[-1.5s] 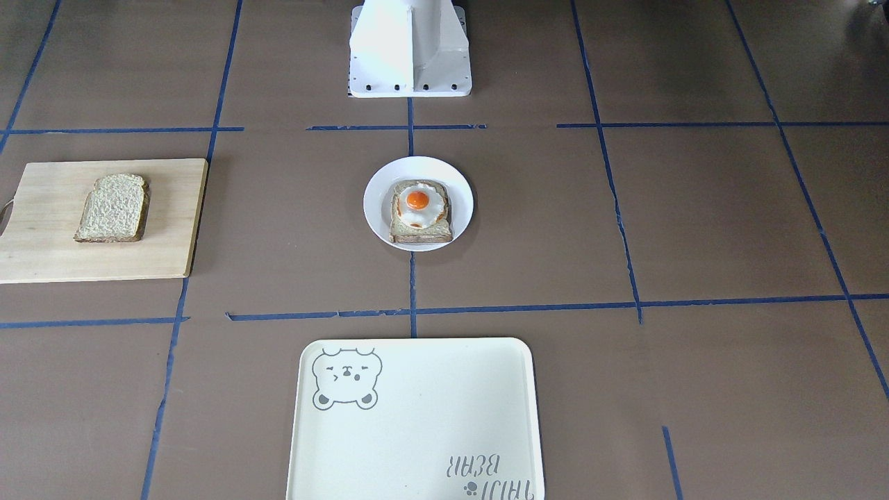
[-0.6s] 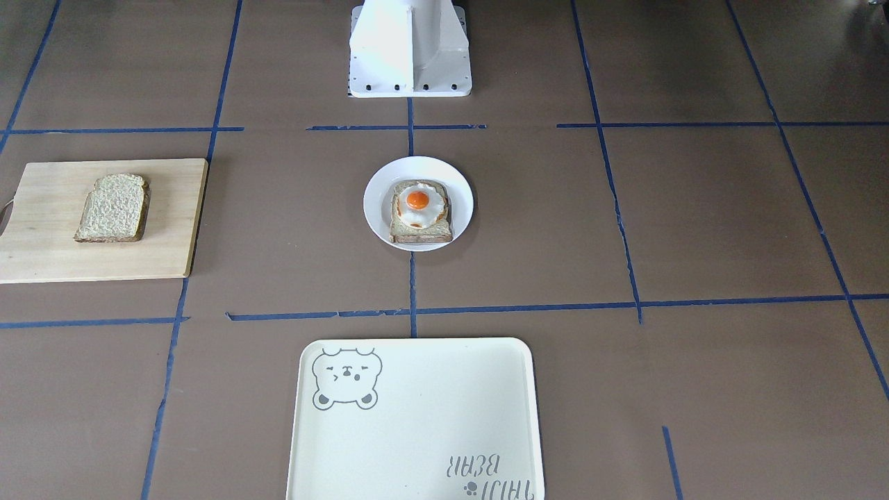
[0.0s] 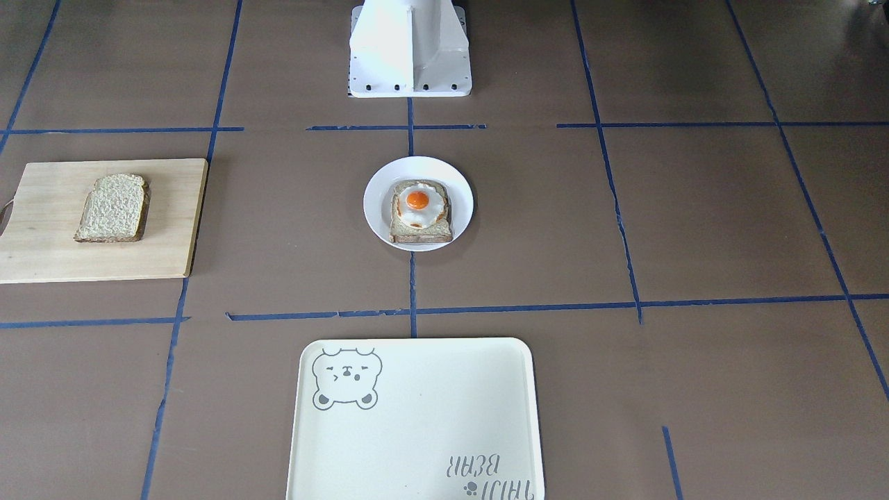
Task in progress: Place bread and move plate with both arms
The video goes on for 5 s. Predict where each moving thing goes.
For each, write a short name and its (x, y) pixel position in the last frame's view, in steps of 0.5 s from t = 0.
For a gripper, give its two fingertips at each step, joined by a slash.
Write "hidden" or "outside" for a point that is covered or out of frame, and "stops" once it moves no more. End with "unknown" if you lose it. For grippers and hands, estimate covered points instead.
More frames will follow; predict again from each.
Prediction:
plain bread slice: (114, 207) (114, 207) (114, 207) (114, 207) (114, 207) (114, 207) (113, 207) (113, 208) (128, 201) (144, 194) (170, 188)
robot's right gripper: outside outside outside outside (33, 190)/outside (94, 199)/(48, 208) (97, 204)/(58, 210) (100, 208)/(82, 210) (95, 206)/(94, 206) (102, 193)/(101, 194) (140, 175)/(139, 175)

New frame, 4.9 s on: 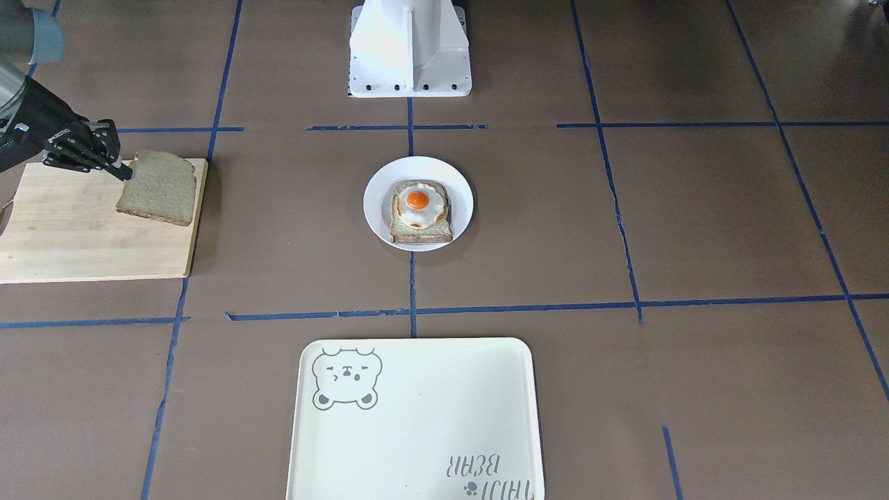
plain bread slice: (158, 187) (241, 188) (323, 188) (406, 189) (416, 190) (419, 192) (421, 193) (421, 198) stops
robot's left gripper: outside outside outside outside outside outside outside outside outside outside (887, 155)/(840, 149)
robot's right gripper: (130, 177)/(129, 178) (228, 163)/(227, 163) (341, 162)/(340, 163) (385, 179)/(384, 180) (401, 191)/(400, 192) (398, 189)/(398, 190) (397, 185)/(396, 186) (395, 195)/(394, 195) (397, 194)/(395, 195) (406, 184)/(379, 199) (339, 188)/(302, 206)

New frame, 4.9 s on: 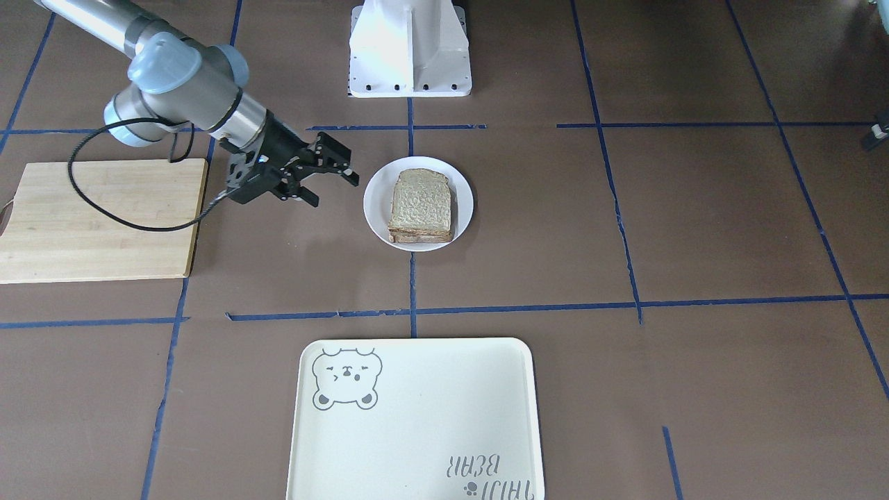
robot's left gripper: outside/(864, 146) (725, 169)/(686, 165) (593, 187)/(557, 184) (539, 194)/(509, 184) (518, 195)/(497, 178) (488, 189)/(468, 171) (481, 195)/(461, 180) (476, 200)/(459, 188) (473, 205)/(458, 195) (468, 206)/(456, 198) (464, 209)/(455, 203)
robot's right gripper: (356, 184)/(319, 203) (251, 216)/(212, 222) (194, 209)/(143, 213) (158, 192)/(104, 199) (147, 188)/(93, 196) stops

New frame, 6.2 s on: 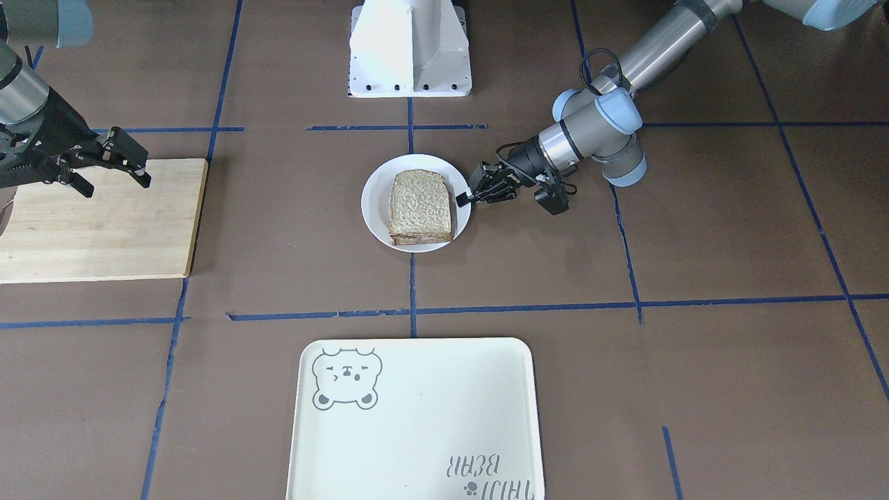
plain bread slice: (420, 204) (420, 226) (421, 248) (422, 270) (425, 325) (429, 384) (430, 422) stops
white round plate: (415, 203) (415, 223) (414, 244) (414, 265) (418, 318) (422, 374) (425, 411) stops
bread slice with fried egg: (420, 212) (421, 234) (422, 256) (424, 277) (427, 331) (430, 388) (432, 425) stops
robot's left gripper: (459, 204)/(458, 204) (457, 199)/(456, 198) (458, 201)/(457, 200) (465, 243)/(464, 243) (464, 328)/(464, 328) (467, 376)/(466, 376) (469, 384)/(468, 385) (466, 384)/(464, 386) (470, 381)/(461, 385) (480, 372)/(467, 377) (512, 341)/(489, 348)
robot's right gripper: (147, 184)/(94, 193) (146, 183)/(93, 192) (139, 180)/(87, 189) (137, 180)/(85, 189) (130, 179)/(77, 187) (128, 178)/(75, 186) stops

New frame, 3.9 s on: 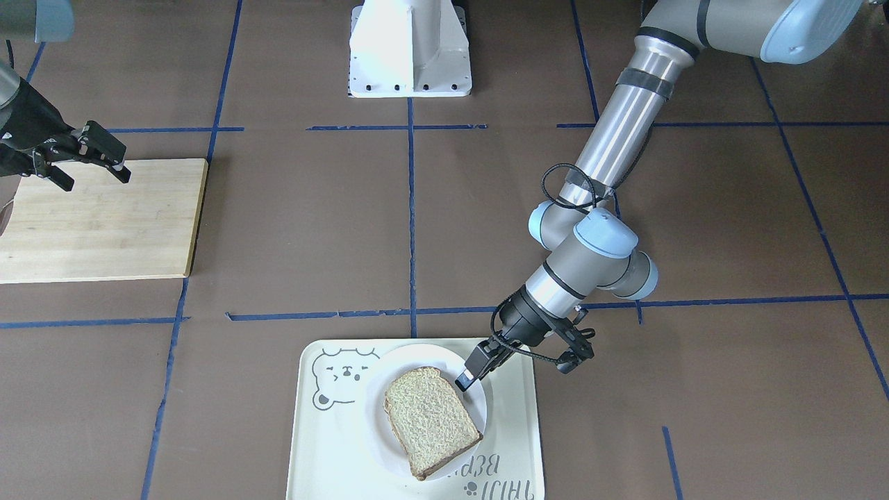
robot's left gripper: (469, 382)/(461, 386) (477, 374)/(464, 379) (506, 345)/(483, 352) (599, 321)/(571, 319) (769, 315)/(724, 305) outside/(873, 263) outside outside outside outside outside
robot's right gripper: (127, 179)/(74, 187) (126, 180)/(73, 188) (124, 181)/(70, 189) (88, 185)/(31, 194) (20, 189)/outside outside outside outside outside stops

